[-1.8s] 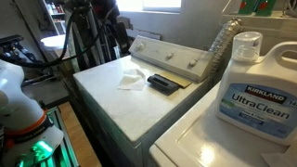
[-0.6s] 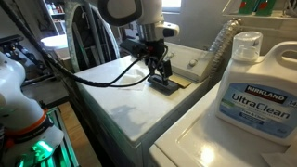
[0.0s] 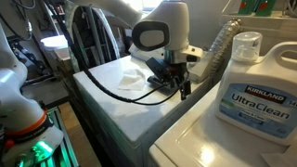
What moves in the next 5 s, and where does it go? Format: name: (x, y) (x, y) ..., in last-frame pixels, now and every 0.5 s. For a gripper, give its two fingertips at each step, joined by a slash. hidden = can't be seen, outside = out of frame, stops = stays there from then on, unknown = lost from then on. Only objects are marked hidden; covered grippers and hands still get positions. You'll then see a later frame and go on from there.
gripper: (183, 99)/(172, 89) (188, 99)/(178, 88) (182, 95)/(175, 83) (184, 92)/(179, 78) (184, 89)/(179, 76) (182, 90)/(178, 77) (183, 88)/(178, 75) (184, 84)/(177, 72) (185, 82)/(174, 73) (186, 80)/(172, 76) (185, 79)/(171, 76)

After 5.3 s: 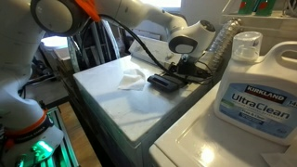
gripper: (185, 79)/(171, 76) (182, 78)/(169, 77) (179, 80)/(165, 79) (178, 80)/(165, 80) (177, 80)/(164, 81) (175, 81)/(163, 82) (176, 82)/(163, 82) (179, 80)/(166, 81) (178, 80)/(165, 81) (176, 81)/(163, 82) (175, 83)/(162, 84)

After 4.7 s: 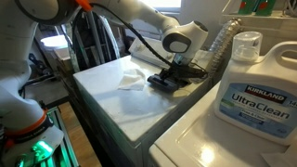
gripper: (175, 82)/(162, 83) (176, 83)/(163, 84) (176, 84)/(163, 85) (177, 82)/(164, 83) (177, 83)/(164, 84) (179, 82)/(165, 83) (187, 77)/(173, 79) (189, 78)/(175, 80) (187, 76)/(173, 76) (180, 75)/(167, 75) (179, 80)/(166, 80)

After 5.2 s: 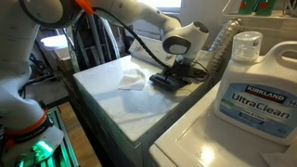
gripper: (179, 80)/(166, 80) (177, 81)/(164, 80) (178, 82)/(165, 81) (180, 82)/(167, 81) (178, 82)/(165, 82) (178, 84)/(165, 84) (178, 83)/(165, 83) (180, 83)/(167, 82) (181, 82)/(168, 82) (184, 80)/(171, 80) (189, 79)/(175, 79)

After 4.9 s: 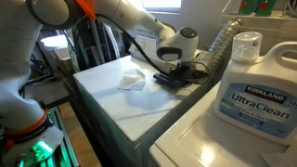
gripper: (189, 79)/(175, 79) (188, 79)/(174, 79) (185, 79)/(172, 78) (181, 81)/(168, 81) (181, 82)/(167, 82) (181, 82)/(168, 83) (182, 82)/(168, 83) stops

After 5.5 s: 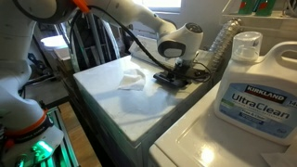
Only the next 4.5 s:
gripper: (184, 82)/(170, 82) (186, 82)/(172, 82) (190, 81)/(176, 82) (188, 79)/(174, 79) (181, 81)/(167, 80) (183, 83)/(169, 83) stops

